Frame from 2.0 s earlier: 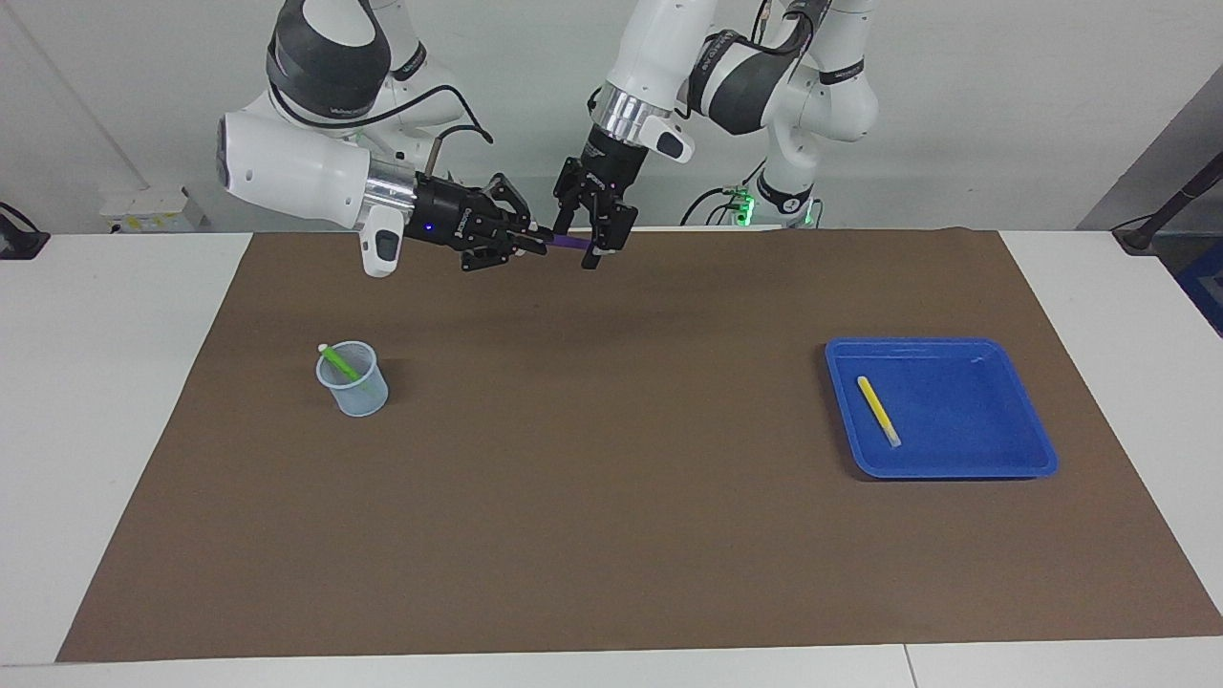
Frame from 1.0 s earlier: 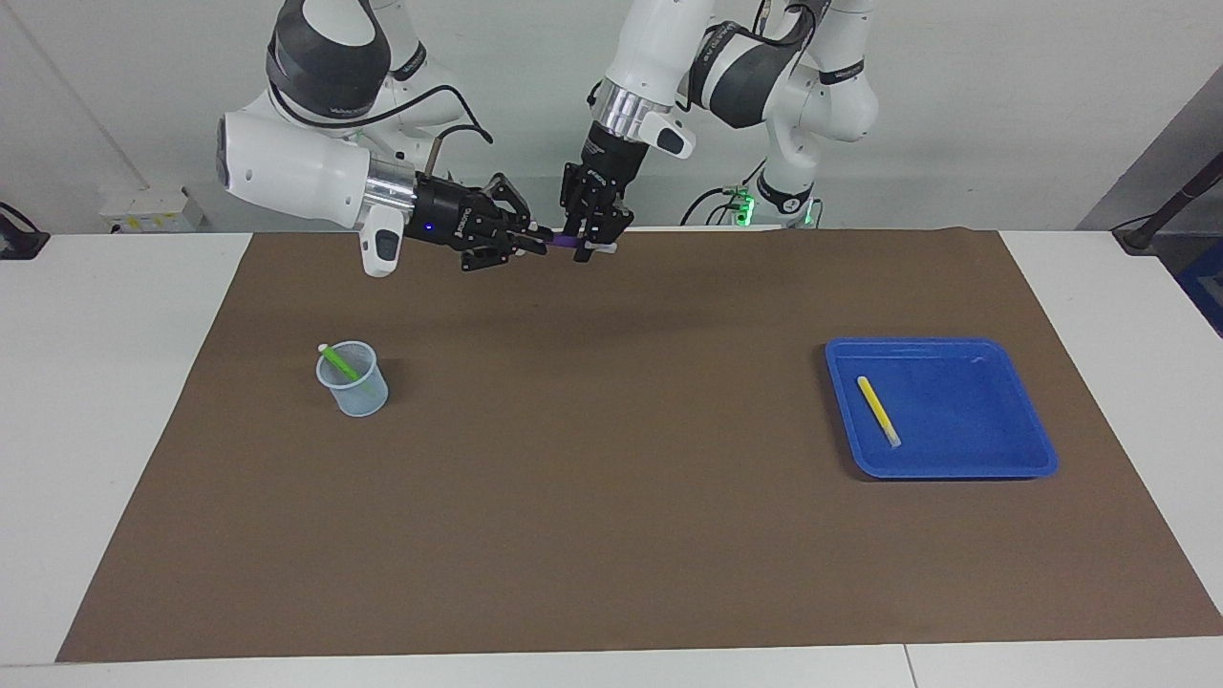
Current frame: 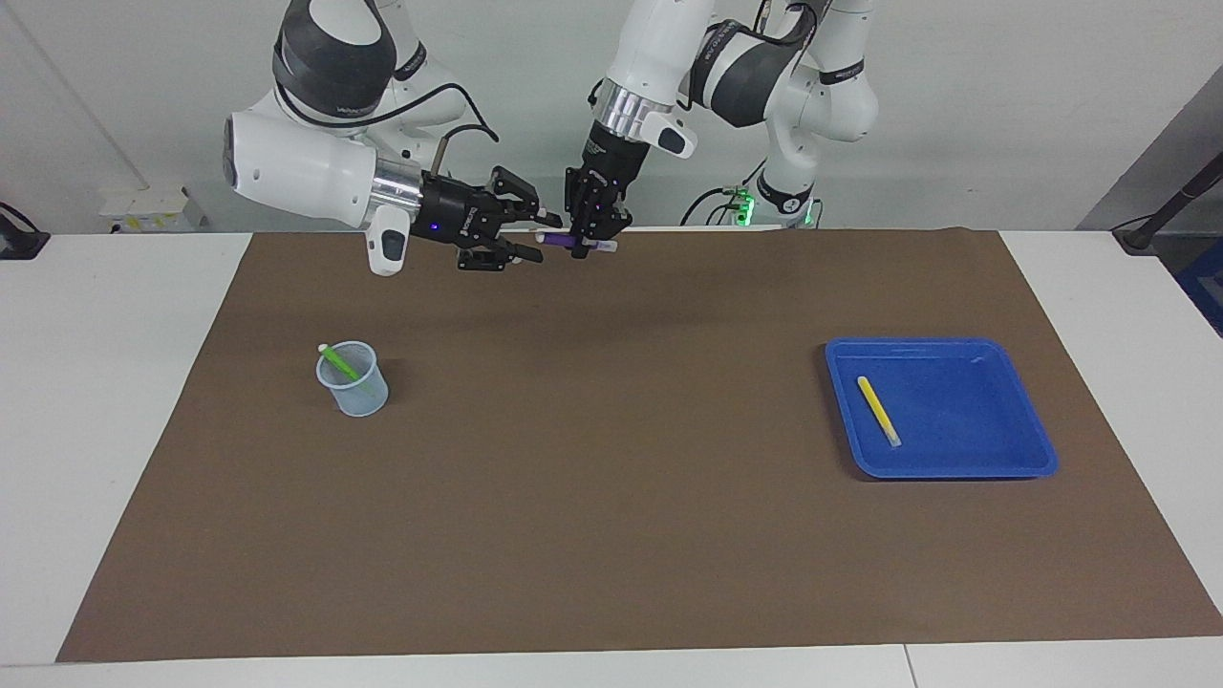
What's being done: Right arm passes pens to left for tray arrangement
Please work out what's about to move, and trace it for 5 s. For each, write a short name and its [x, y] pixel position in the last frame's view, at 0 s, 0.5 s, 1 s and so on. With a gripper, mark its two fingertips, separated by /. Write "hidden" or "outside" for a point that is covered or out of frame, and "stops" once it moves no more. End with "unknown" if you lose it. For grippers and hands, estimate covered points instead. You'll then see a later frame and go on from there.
purple pen: [577, 241] [590, 245] [680, 288] [807, 316] [908, 322] [948, 345] [944, 385] [934, 406] [929, 409] stops
robot's left gripper: [576, 256]/[571, 250] [592, 260]/[586, 253] [678, 302]/[674, 295] [803, 336]/[799, 328] [913, 334]/[912, 327] [952, 345]/[958, 341] [943, 391]/[952, 389] [924, 416]/[932, 414] [916, 415]/[943, 410] [925, 361]/[974, 350] [907, 292]/[950, 275]
robot's right gripper: [544, 254]/[560, 225] [527, 267]/[556, 217] [463, 302]/[506, 263] [389, 324]/[443, 294] [322, 333]/[382, 309] [303, 347]/[363, 326] [291, 357]/[351, 337] [298, 367]/[356, 347] [306, 365]/[356, 348] [319, 364]/[348, 354] [314, 364]/[344, 353]

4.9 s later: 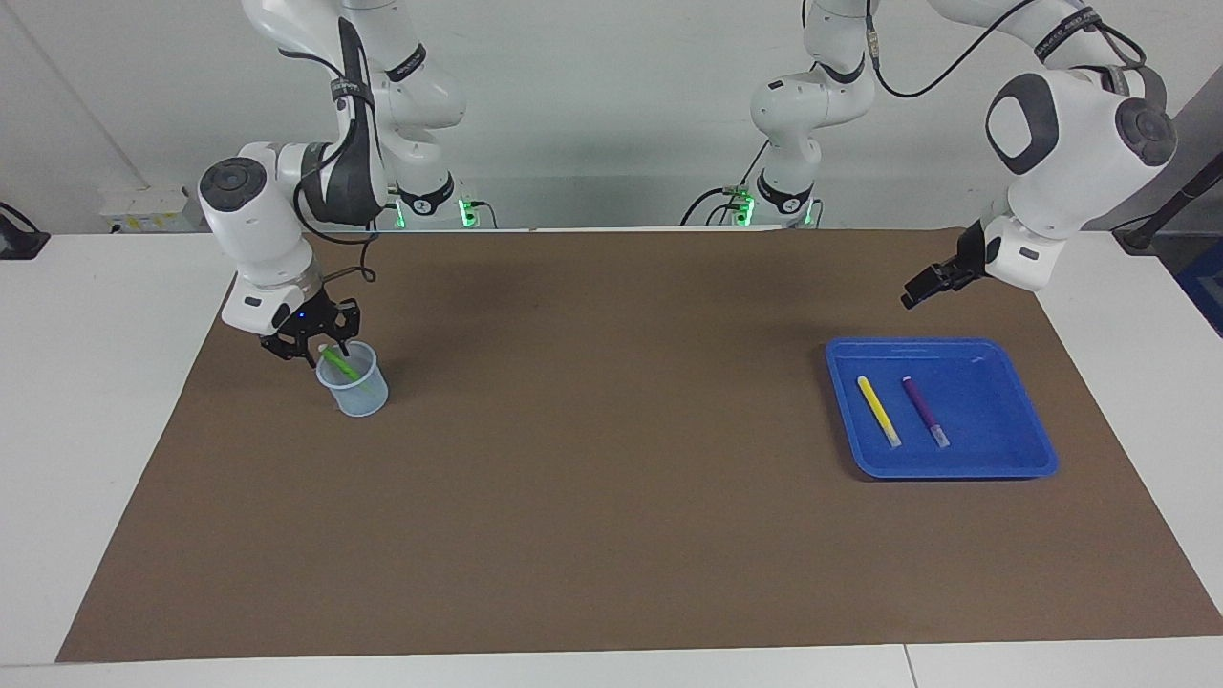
green pen: [348, 371] [348, 371] [340, 371] [339, 357] [332, 332] [371, 312] [448, 293] [483, 278] [507, 269] stops
robot's left gripper: [909, 303]/[953, 286] [874, 247]/[909, 223] [793, 257]/[819, 224] [737, 266]/[749, 228] [668, 278]/[661, 239] [622, 296]/[604, 260] [576, 292]/[561, 257] [543, 310]/[531, 273] [511, 286]/[505, 253] [507, 281]/[504, 254] [506, 275]/[505, 259]
robot's right gripper: [315, 364]/[345, 353] [321, 362]/[338, 356] [326, 358]/[336, 355] [323, 344]/[333, 340] [312, 317]/[322, 313] [348, 294]/[358, 289] [427, 282]/[435, 275] [465, 270]/[471, 261] [484, 262]/[489, 253] stops

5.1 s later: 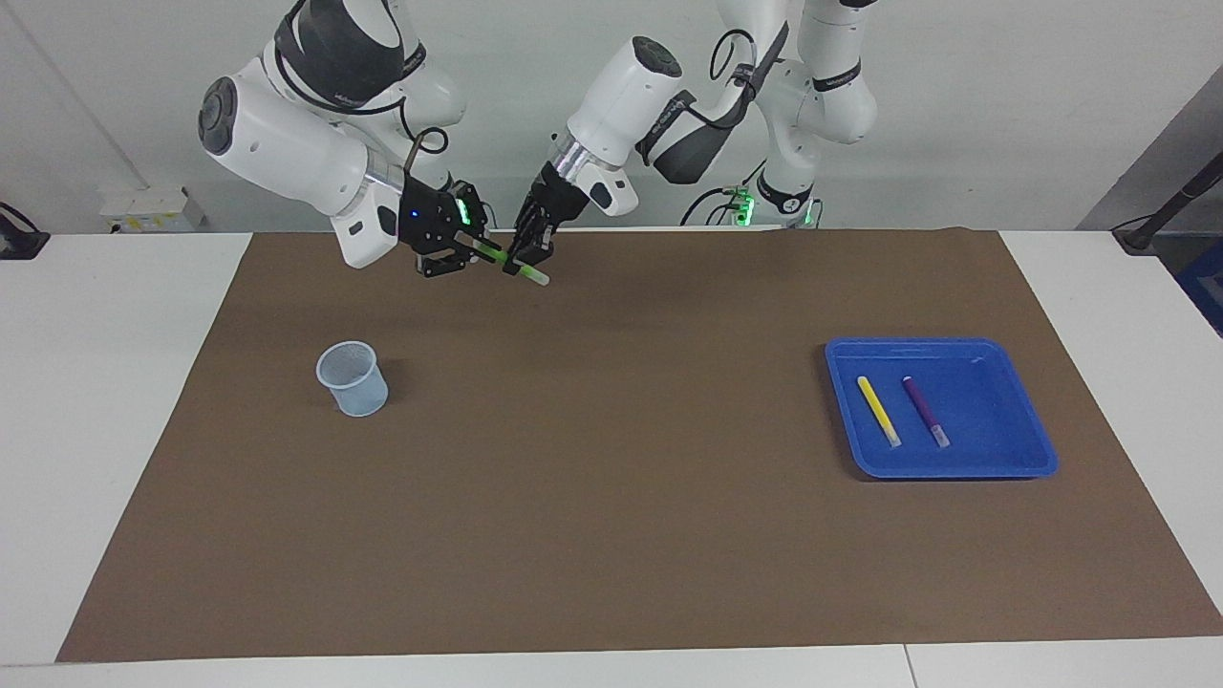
green pen: [506, 260] [512, 258] [571, 277] [687, 293] [851, 308] [957, 325] [991, 367] [972, 404] [974, 409] [991, 409] [1005, 409]
robot's left gripper: [506, 273]/[505, 262] [508, 268]/[507, 261] [568, 286]/[568, 279] [679, 300]/[683, 293] [847, 315]/[853, 310] [952, 326]/[961, 324] [987, 367]/[996, 366] [966, 408]/[974, 407] [962, 410]/[989, 408] [987, 372]/[1039, 367] [990, 312]/[1044, 307]
robot's right gripper: [492, 259]/[497, 249] [494, 254]/[495, 254] [492, 260]/[495, 253] [448, 283]/[482, 236] [399, 284]/[449, 241] [336, 283]/[397, 248] [269, 280]/[339, 255] [240, 279]/[314, 261] [229, 279]/[303, 265] stops

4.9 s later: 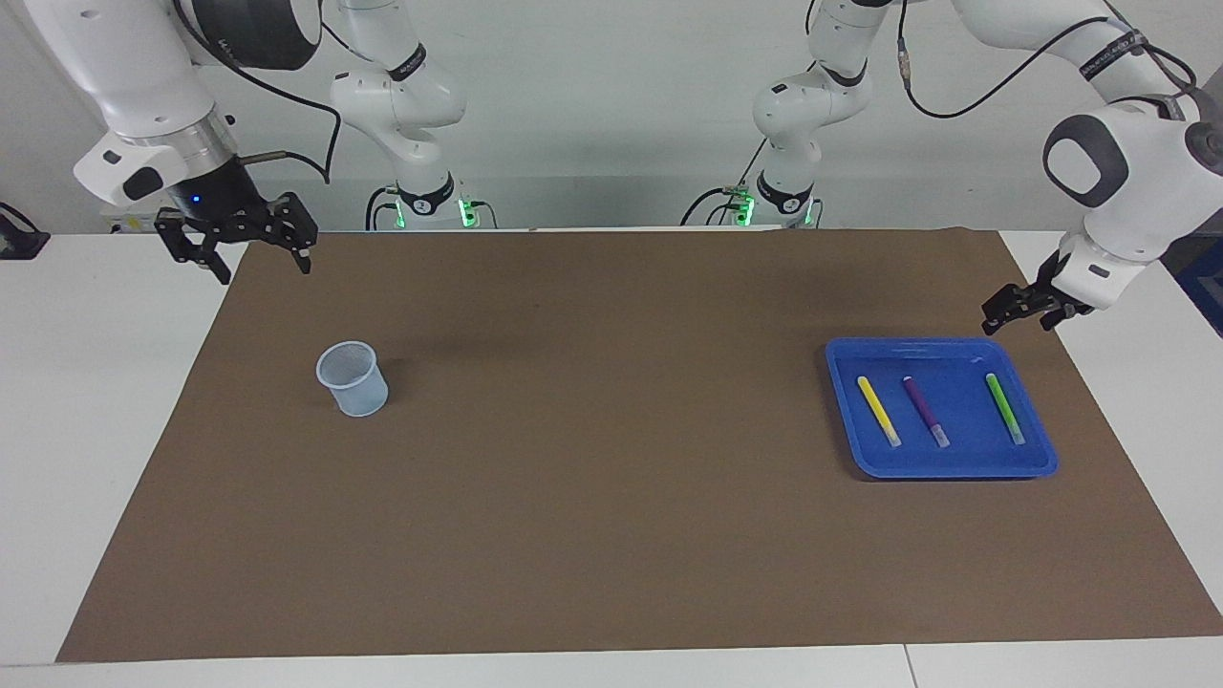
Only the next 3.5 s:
robot's left gripper: [991, 329]/[1045, 324] [961, 275]/[1015, 267] [963, 207]/[1020, 200] [949, 211]/[1010, 206] [934, 248]/[995, 244] [940, 248]/[1001, 244] [948, 249]/[1009, 245] [951, 247]/[1013, 243]

